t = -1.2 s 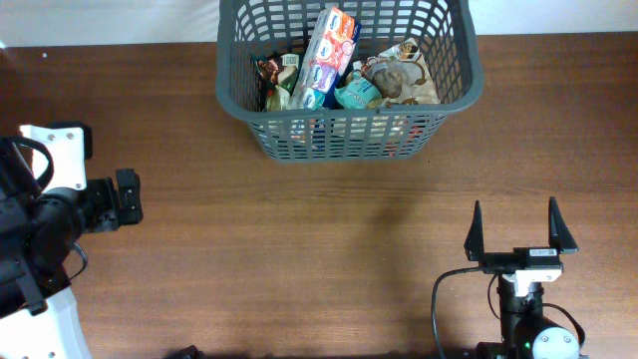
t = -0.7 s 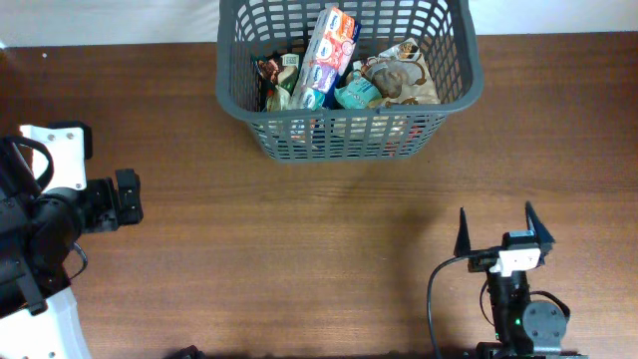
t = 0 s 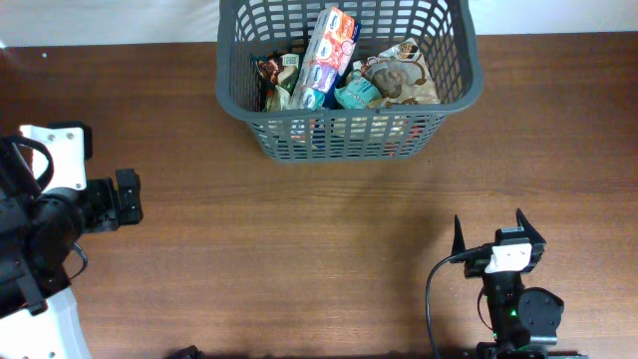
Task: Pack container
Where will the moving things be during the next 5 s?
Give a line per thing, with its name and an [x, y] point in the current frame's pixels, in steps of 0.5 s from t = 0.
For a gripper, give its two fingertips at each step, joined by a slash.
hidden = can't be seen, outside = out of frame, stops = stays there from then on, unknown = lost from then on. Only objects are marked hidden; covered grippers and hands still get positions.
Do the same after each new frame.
robot's left gripper: [69, 187]/[138, 180] [69, 187]/[138, 180] [69, 187]/[138, 180] [114, 89]/[186, 114] [162, 134]/[231, 166] [144, 197]/[199, 188] [137, 218]/[192, 205] [146, 227]/[198, 215] [148, 231]/[200, 218] [155, 228]/[207, 219] [158, 227]/[211, 220]

